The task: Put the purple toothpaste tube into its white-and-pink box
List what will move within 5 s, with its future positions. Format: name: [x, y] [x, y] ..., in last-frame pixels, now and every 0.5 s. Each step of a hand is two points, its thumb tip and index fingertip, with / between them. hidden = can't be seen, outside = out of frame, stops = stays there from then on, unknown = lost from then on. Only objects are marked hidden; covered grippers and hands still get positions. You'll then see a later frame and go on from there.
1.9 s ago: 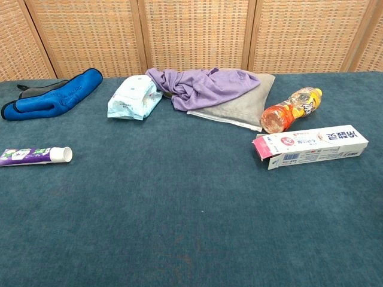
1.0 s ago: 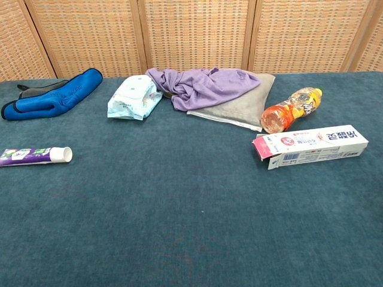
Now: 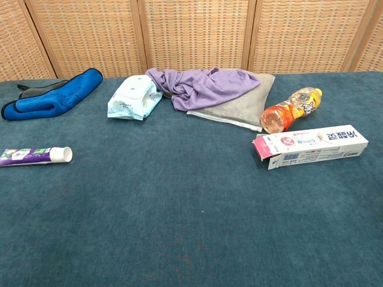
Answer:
purple toothpaste tube: [34, 156] [34, 156] [34, 156] [34, 156] [34, 156] [34, 156] [36, 153] [39, 143] [34, 128] [32, 119] [38, 113]
left robot hand: outside outside [1, 154]/[9, 131] [7, 160]/[23, 138] [14, 165]/[32, 144] [22, 168]/[37, 148] [29, 164]/[39, 146] [31, 152]/[39, 134] [26, 136]/[32, 119] [26, 127]/[31, 111] [33, 122]/[37, 106]

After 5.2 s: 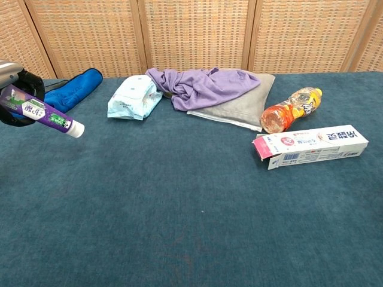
purple toothpaste tube: [39, 111] [42, 98] [35, 84] [37, 75] [39, 75] [42, 78] [43, 79] [44, 79] [43, 79] [46, 76] [64, 76]
white-and-pink toothpaste box: [312, 146] [312, 146] [312, 146] [312, 146] [312, 146] [312, 146] [312, 146] [314, 147] [324, 155] [313, 148] [288, 129]
left robot hand: [35, 121]/[39, 105] [39, 109]/[40, 91] [33, 95]/[34, 76] [36, 87]/[37, 67] [37, 86]/[38, 67] [40, 90]/[42, 70] [42, 92]/[43, 71] [42, 91]/[44, 71] [42, 92]/[44, 71] [44, 88]/[46, 68] [64, 90]/[67, 68]
right robot hand: outside outside outside [351, 165]/[319, 101] [333, 162]/[307, 116] [321, 161]/[297, 119] [315, 162]/[293, 122] [317, 168]/[297, 131] [321, 171]/[312, 141] [306, 163]/[300, 132] [280, 146]/[277, 112]

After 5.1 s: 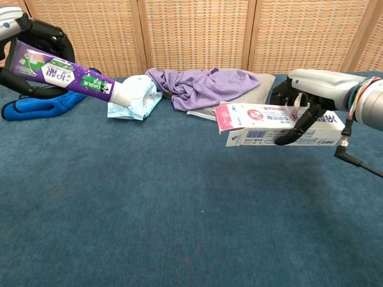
purple toothpaste tube: [68, 77] [100, 96] [117, 97] [127, 91] [132, 95] [130, 98] [138, 94] [139, 84] [142, 77] [148, 75] [155, 78]
white-and-pink toothpaste box: [282, 125] [265, 115] [257, 110] [254, 110] [254, 108] [253, 105] [248, 104] [249, 105] [251, 107] [252, 108] [248, 106]
left robot hand: [68, 90]/[71, 68] [97, 110]/[101, 87] [114, 110]/[117, 87] [124, 105]/[126, 82] [129, 108]/[131, 85] [127, 111]/[130, 88] [136, 107]/[138, 84] [139, 97]/[140, 73] [141, 90]/[143, 65] [146, 89]/[147, 64] [154, 93]/[154, 67]
right robot hand: [275, 142]/[272, 108] [258, 133]/[257, 98] [251, 129]/[251, 93] [247, 129]/[248, 93] [246, 127]/[248, 91] [246, 124]/[249, 88] [241, 123]/[244, 86] [242, 125]/[244, 88] [244, 127]/[247, 89] [244, 127]/[246, 89] [241, 126]/[244, 88]

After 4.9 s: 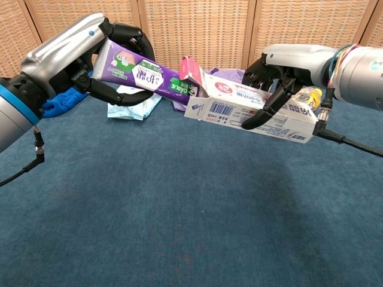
purple toothpaste tube: [154, 78] [164, 80] [180, 84] [191, 93] [193, 94] [200, 92] [216, 80] [229, 65] hidden hidden hidden
white-and-pink toothpaste box: [249, 106] [245, 105] [243, 102] [244, 100] [246, 98] [250, 96] [263, 88] [290, 68] [321, 66] [353, 110] [377, 168]
left robot hand: [153, 93]/[153, 66] [163, 95]/[162, 69] [175, 100]/[174, 73] [179, 111]/[182, 82] [172, 111]/[182, 79] [165, 102]/[179, 68] [146, 86]/[159, 49] [109, 68]/[121, 29] [78, 67]/[90, 30] [38, 91]/[52, 57] [4, 116]/[16, 84]
right robot hand: [241, 126]/[244, 88] [237, 124]/[240, 86] [233, 121]/[237, 83] [232, 118]/[235, 80] [233, 114]/[236, 78] [236, 109]/[242, 77] [249, 97]/[258, 71] [276, 75]/[289, 56] [308, 72]/[321, 52] [348, 121]/[354, 91] [381, 183]/[376, 138]

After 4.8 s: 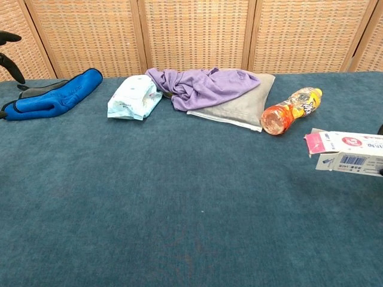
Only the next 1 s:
white-and-pink toothpaste box: [374, 155] [381, 188] [378, 197]
left robot hand: [7, 114]/[24, 83] [0, 118]/[5, 85] outside
right robot hand: [380, 172]/[378, 135] [382, 200]/[374, 143] [382, 192]/[378, 132]

